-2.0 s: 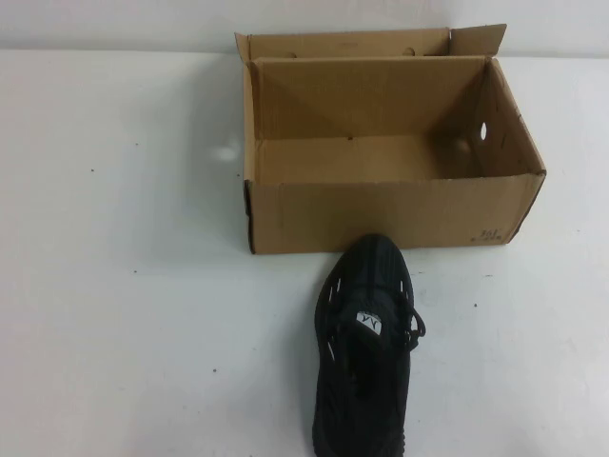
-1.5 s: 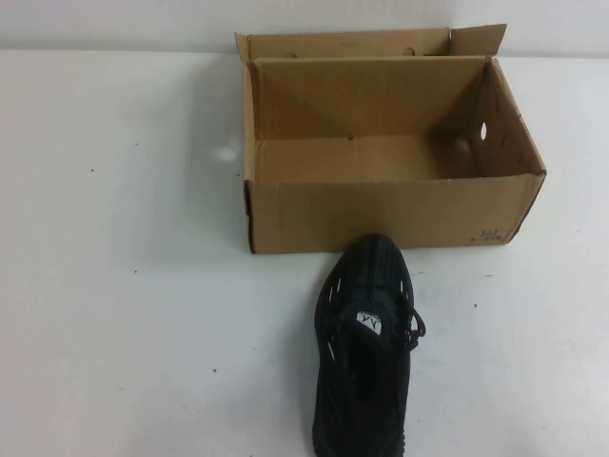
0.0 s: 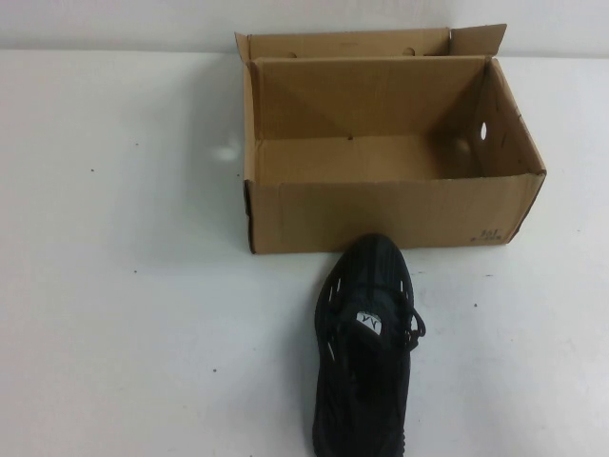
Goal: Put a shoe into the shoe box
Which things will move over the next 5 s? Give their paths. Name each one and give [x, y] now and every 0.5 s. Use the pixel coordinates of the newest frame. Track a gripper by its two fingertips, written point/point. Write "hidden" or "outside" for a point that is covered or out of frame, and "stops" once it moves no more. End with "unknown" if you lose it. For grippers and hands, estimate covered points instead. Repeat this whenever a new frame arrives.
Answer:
black shoe: [364, 349] [364, 349] [364, 349] [364, 349] [364, 349] [364, 349] [364, 351] [351, 349] [293, 331] [270, 293] [245, 295]
robot's left gripper: outside outside outside outside outside outside outside outside [25, 431]/[33, 440] [60, 318]/[116, 389] [105, 277]/[155, 349]
robot's right gripper: outside outside outside outside [424, 335]/[443, 305] [358, 344]/[380, 307] [363, 329]/[382, 295] [366, 320]/[367, 318] [313, 262]/[314, 262] [288, 228]/[289, 227] [263, 228]/[264, 228]

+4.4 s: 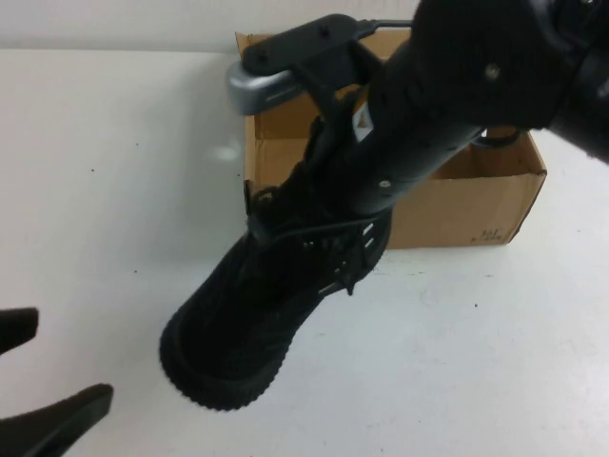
black shoe: [275, 293] [250, 294] [225, 295] [199, 301] [239, 334] [259, 340] [246, 307] [234, 281] [232, 270] [257, 244] [315, 193]
robot's left gripper: [41, 329]/[100, 393] [94, 286]/[145, 359] [121, 276]/[167, 344] [140, 277]/[180, 324] [182, 296]/[186, 299] [191, 301]/[193, 304] [175, 278]/[177, 282] [163, 234]/[164, 237] [166, 230]/[167, 233] [163, 224]/[164, 227] [158, 181]/[193, 218]
robot's right gripper: [303, 224]/[304, 223] [264, 229]/[265, 228] [255, 225]/[256, 224] [235, 228]/[237, 227] [241, 234]/[251, 228] [201, 174]/[238, 111] [341, 184]/[357, 105] [328, 311]/[336, 238] [283, 285]/[299, 217] [267, 228]/[269, 222] [280, 237]/[281, 234]

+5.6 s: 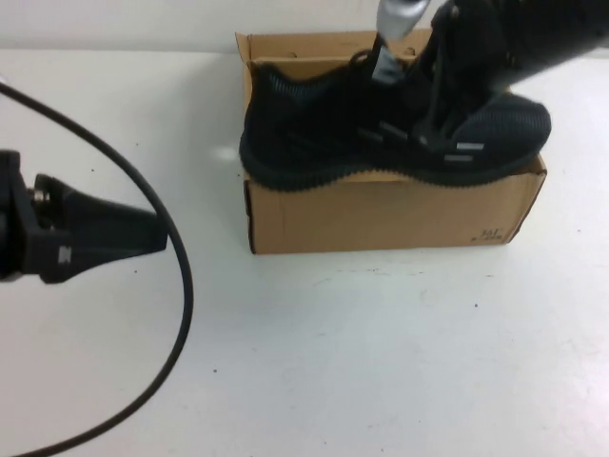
black shoe: [385, 132] [380, 128] [375, 124] [371, 125] [370, 134] stops
robot's left gripper: [163, 229]/[164, 229] [143, 264]/[144, 264] [147, 261]/[147, 261] [147, 260]/[148, 260] [147, 260]/[148, 260] [147, 260]/[148, 260] [107, 257]/[107, 257] outside [27, 131]/[28, 132] [82, 189]/[82, 189] [84, 191]/[84, 191]
robot's right gripper: [396, 97]/[397, 95] [365, 58]/[366, 56] [388, 84]/[389, 83] [379, 99]/[380, 98] [373, 102]/[377, 97] [380, 40]/[388, 31] outside outside outside outside outside

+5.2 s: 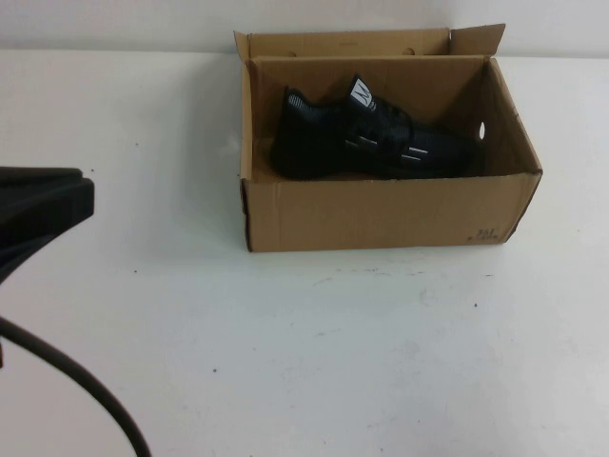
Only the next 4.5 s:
robot's left gripper: [84, 191]/[84, 191] outside outside outside outside outside stops

